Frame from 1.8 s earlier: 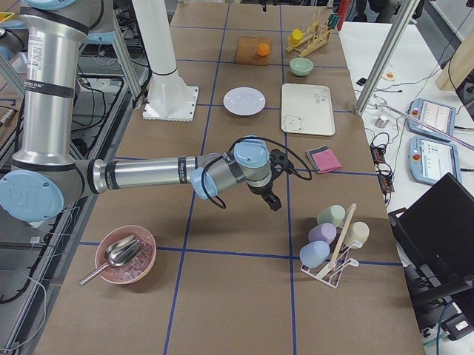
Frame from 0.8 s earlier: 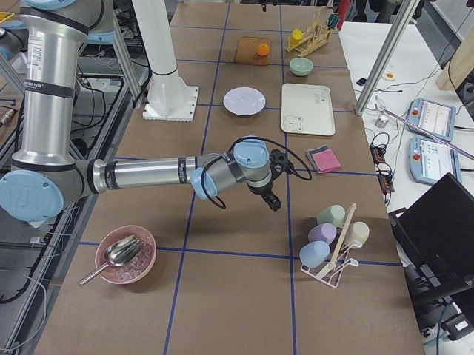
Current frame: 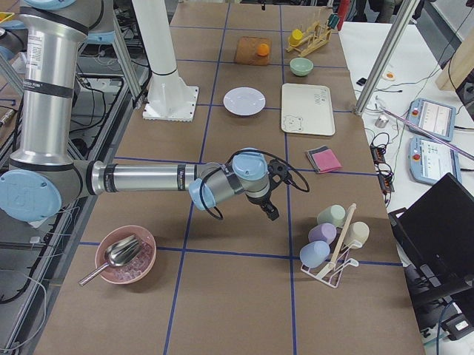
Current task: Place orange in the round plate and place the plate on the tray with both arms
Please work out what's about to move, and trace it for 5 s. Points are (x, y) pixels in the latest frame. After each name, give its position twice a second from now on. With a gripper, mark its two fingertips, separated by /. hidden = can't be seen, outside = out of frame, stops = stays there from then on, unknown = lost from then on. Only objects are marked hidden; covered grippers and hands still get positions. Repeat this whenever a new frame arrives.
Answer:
robot's left gripper: (274, 6)/(264, 11) (273, 6)/(263, 11) (273, 7)/(263, 11) (271, 8)/(261, 12) (273, 14)/(264, 20) (272, 26)/(264, 32) (271, 33)/(263, 39) (269, 42)/(260, 47) (270, 45)/(262, 50) stops
robot's right gripper: (255, 196)/(271, 215) (251, 202)/(268, 219) (258, 190)/(275, 208) (265, 168)/(278, 187) (274, 156)/(286, 175) (281, 151)/(292, 169) (282, 150)/(293, 168) (282, 152)/(293, 169) stops

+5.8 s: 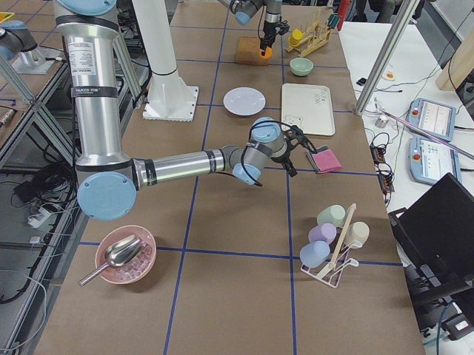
orange: (266, 53) (259, 76) (255, 87) (250, 94) (245, 98) stops
robot's left gripper: (269, 52)/(263, 56) (262, 74)/(258, 79) (254, 90)/(250, 97) (246, 96)/(242, 104) (245, 98)/(241, 105) (247, 97)/(242, 105) (248, 94)/(242, 103) (253, 74)/(247, 81) (268, 57)/(261, 63) (278, 43)/(271, 49) (279, 41)/(271, 46)
robot's right gripper: (281, 156)/(292, 173) (281, 156)/(292, 173) (280, 157)/(291, 173) (280, 157)/(291, 173) (280, 157)/(291, 174) (280, 157)/(290, 174) (279, 157)/(290, 173) (271, 147)/(279, 164) (256, 120)/(260, 137) (239, 98)/(239, 116) (236, 96)/(233, 113)

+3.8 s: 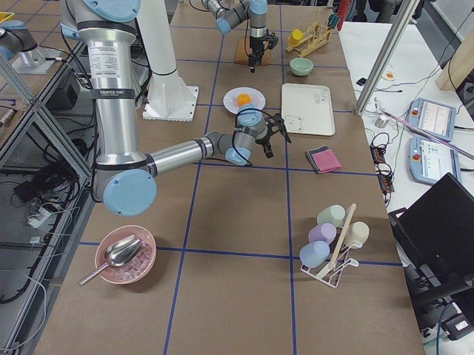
orange: (244, 101) (244, 101) (244, 101) (244, 101) (244, 100) (244, 99) (246, 98) (259, 94) (273, 91) (290, 91) (311, 99)
white round plate: (244, 101) (244, 101) (244, 101) (244, 101) (245, 101) (245, 100) (246, 99) (258, 95) (269, 92) (285, 92) (305, 100)
robot's left gripper: (261, 64)/(255, 71) (276, 48)/(269, 54) (279, 41)/(272, 46) (278, 41)/(271, 46) (278, 41)/(271, 46) (278, 40)/(271, 46) (278, 40)/(271, 46) (278, 40)/(271, 46) (278, 40)/(270, 46) (275, 40)/(268, 45) (273, 38)/(265, 43)
robot's right gripper: (263, 133)/(268, 150) (246, 106)/(247, 123) (235, 95)/(233, 112) (238, 97)/(235, 113) (241, 99)/(237, 115) (243, 102)/(240, 112) (243, 105)/(242, 108) (245, 101)/(244, 101) (256, 95)/(256, 95) (282, 102)/(282, 102) (299, 105)/(298, 106)

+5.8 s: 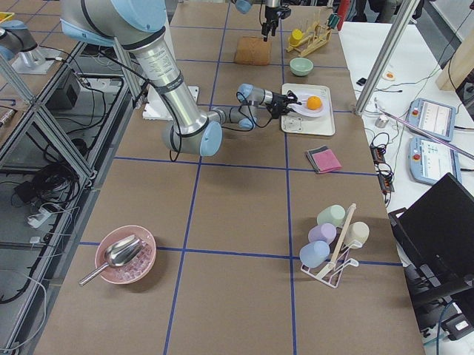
robot's left gripper: (273, 37)/(266, 42) (273, 37)/(266, 42) (276, 34)/(268, 39) (284, 21)/(275, 26) (284, 17)/(275, 23) (283, 18)/(274, 24) (284, 14)/(275, 19) (284, 5)/(274, 10) (282, 4)/(273, 10) stops
robot's right gripper: (301, 106)/(298, 110) (293, 98)/(286, 109) (282, 95)/(277, 110) (284, 111)/(287, 128) (294, 152)/(305, 168) (286, 193)/(301, 209) (283, 203)/(301, 220) (277, 197)/(295, 214) (273, 199)/(291, 217) (272, 193)/(289, 212) (266, 194)/(283, 213)

